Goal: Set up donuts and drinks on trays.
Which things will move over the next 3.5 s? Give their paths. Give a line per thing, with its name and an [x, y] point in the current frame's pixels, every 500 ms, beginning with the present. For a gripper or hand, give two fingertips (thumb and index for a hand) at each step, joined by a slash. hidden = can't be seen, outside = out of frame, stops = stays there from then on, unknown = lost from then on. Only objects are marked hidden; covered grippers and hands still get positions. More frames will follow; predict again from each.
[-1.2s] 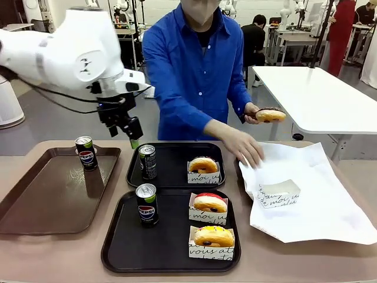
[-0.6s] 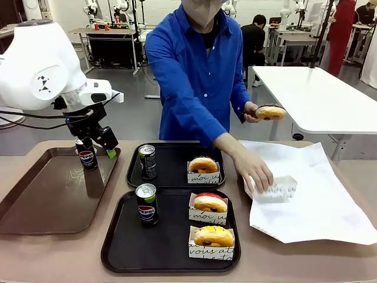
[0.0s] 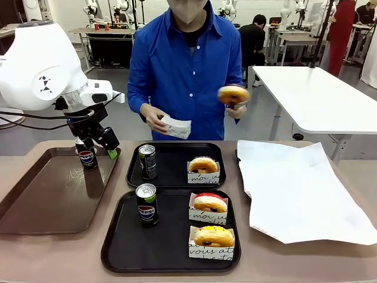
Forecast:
chocolate-glazed donut: [233, 94] [184, 99] [178, 116] [194, 137] [199, 146] stops
white paper box with lettering: [176, 127] [174, 120] [179, 124] [194, 144] [199, 152] stops
metal tongs: [233, 103] [208, 101] [215, 103] [240, 103] [241, 104] [235, 104] [227, 103] [224, 103]
hand on the left: [169, 116]/[167, 125] [163, 110]/[166, 119] [167, 116]/[169, 122] [183, 136]/[185, 142] [172, 133]/[171, 138] [151, 133]/[148, 137] [137, 141]/[134, 146] outside
hand on the right: [239, 108]/[227, 110] [214, 99]/[213, 108] [219, 101]/[215, 111] [233, 104]/[229, 112] [230, 105]/[227, 112] [224, 106]/[221, 113] [217, 106]/[213, 113] [214, 106]/[211, 114]
robot's left gripper: [113, 157]/[92, 148] [113, 157]/[92, 148] [80, 120]/[64, 131] [26, 115]/[20, 139] [7, 130]/[8, 154] [3, 130]/[6, 154] stops

